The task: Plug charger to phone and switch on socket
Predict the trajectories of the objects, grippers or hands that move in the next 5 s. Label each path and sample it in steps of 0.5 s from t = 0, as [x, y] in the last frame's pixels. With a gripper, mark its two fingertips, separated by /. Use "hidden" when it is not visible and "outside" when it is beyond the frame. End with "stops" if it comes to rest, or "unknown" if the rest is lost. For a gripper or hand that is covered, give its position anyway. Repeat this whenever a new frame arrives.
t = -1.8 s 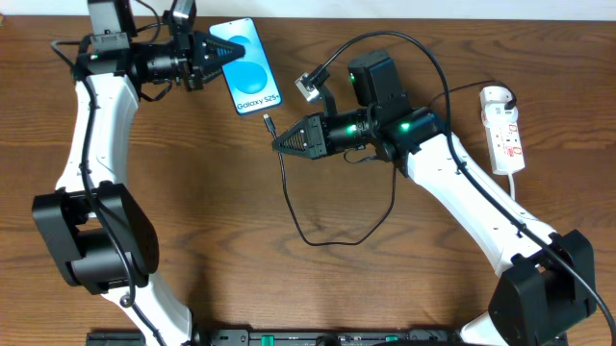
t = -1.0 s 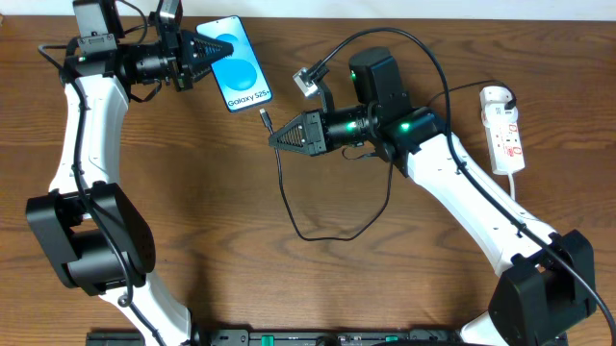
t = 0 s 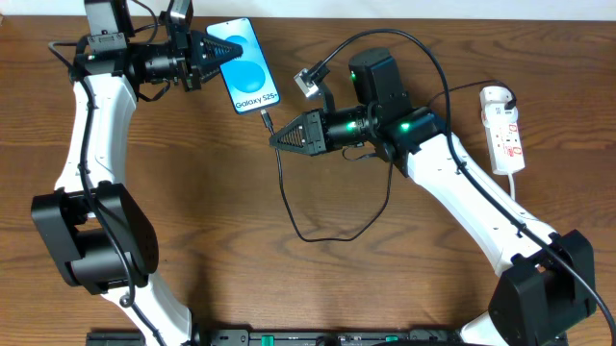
blue-screen smartphone: [243, 65] [244, 66] [245, 66] [253, 67] [253, 67] [253, 66] [253, 64] [253, 64] [255, 65] stops
left gripper: [242, 50]/[239, 55] [243, 50]/[240, 55] [244, 50]/[242, 55] [253, 52]/[250, 57] [253, 52]/[250, 57] [253, 50]/[250, 55] [253, 48]/[250, 53] [253, 48]/[250, 53] [255, 49]/[253, 53] stops

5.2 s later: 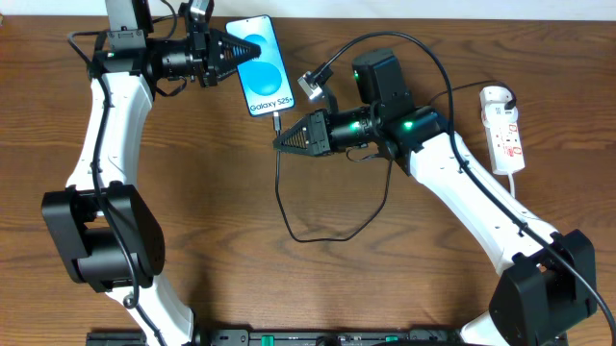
blue-screen smartphone: [260, 65] [261, 66] [261, 66] [261, 66] [261, 65] [261, 64] [261, 64] [264, 65] [271, 68] stops
left gripper: [260, 50]/[257, 55] [261, 50]/[258, 55] [261, 50]/[258, 55] [261, 50]/[258, 54] [261, 49]/[258, 54] [261, 49]/[258, 54] [261, 49]/[258, 54] [264, 50]/[261, 55] [272, 52]/[269, 57] stops
right gripper: [272, 143]/[275, 147] [272, 145]/[274, 149] [269, 146]/[272, 150] [272, 146]/[275, 150] [275, 145]/[278, 149] [276, 149]/[279, 152] [275, 155]/[279, 157] [283, 153]/[287, 156] [285, 149]/[288, 153] stops

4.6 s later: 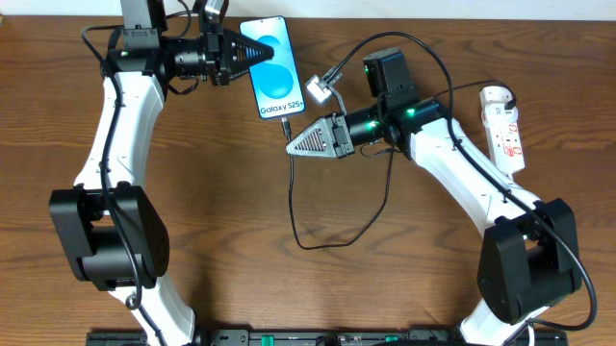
blue-screen smartphone: [272, 67] [271, 66] [269, 65] [268, 65] [267, 65] [266, 64] [265, 63] [263, 62] [260, 62] [261, 97] [261, 129]
black charging cable: [388, 185] [388, 185] [388, 185] [388, 185] [388, 184] [388, 184] [388, 183] [388, 183] [389, 183] [395, 195] [403, 207]
left gripper: [273, 52]/[270, 57] [272, 51]/[269, 56] [270, 51]/[267, 56] [269, 50]/[266, 55] [268, 49]/[265, 54] [267, 48]/[264, 53] [266, 47]/[263, 52] [263, 46]/[260, 51] [261, 47]/[258, 52] [261, 83]/[258, 88] [261, 117]/[257, 122]
right gripper: [286, 148]/[289, 152] [284, 148]/[287, 152] [283, 147]/[286, 151] [283, 145]/[286, 149] [283, 141]/[285, 145] [280, 138]/[283, 142] [279, 135]/[282, 138] [280, 131]/[283, 135] [284, 130]/[287, 135] [299, 146]/[302, 151] [314, 160]/[317, 165]

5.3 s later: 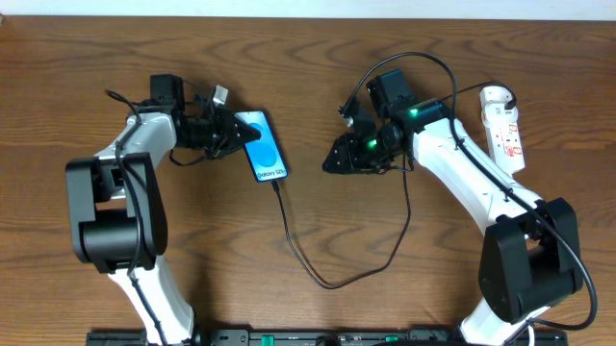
blue-screen smartphone: [261, 146] [261, 151] [262, 156] [263, 161] stops
left gripper: [260, 135]/[255, 139] [261, 139]/[254, 144] [261, 144]/[254, 149] [262, 148]/[253, 154] [263, 147]/[252, 156] [258, 146]/[244, 157] [246, 144]/[236, 154] [233, 136]/[226, 150] [219, 125]/[216, 144] [222, 129]/[218, 146] [225, 133]/[221, 148]
right gripper: [322, 165]/[325, 171] [324, 166]/[327, 172] [326, 167]/[329, 172] [328, 167]/[331, 173] [328, 167]/[331, 173] [328, 167]/[331, 173] [328, 167]/[331, 173] [353, 153]/[356, 158] [384, 135]/[387, 140] [441, 130]/[444, 136] [498, 126]/[501, 131]

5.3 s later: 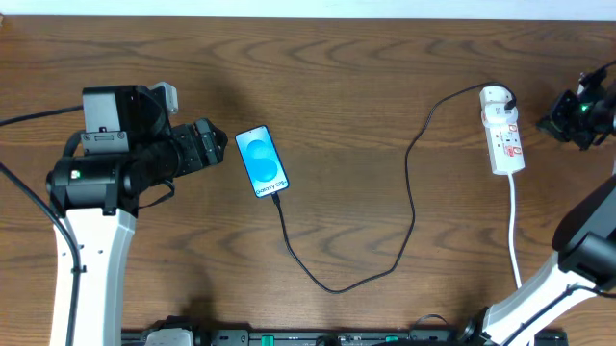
right gripper: [536, 123]/[539, 128] [530, 125]/[533, 129] [524, 121]/[527, 126] [519, 122]/[522, 126] [516, 122]/[519, 127] [514, 123]/[517, 128] stops

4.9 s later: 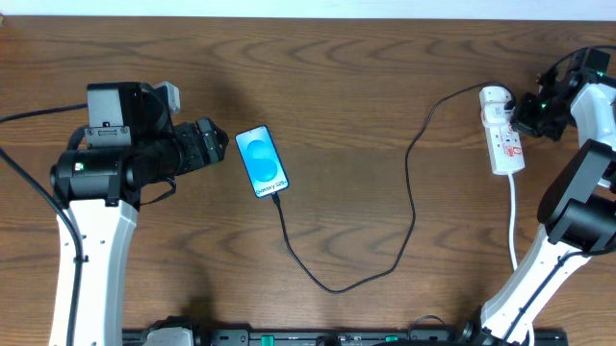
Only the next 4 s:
right gripper: [510, 121]/[513, 126] [510, 122]/[513, 127] [510, 124]/[512, 128] [507, 125]/[510, 130] [506, 122]/[509, 127] [489, 96]/[494, 104] [449, 127]/[467, 156] [452, 136]/[470, 176] [468, 136]/[480, 183]

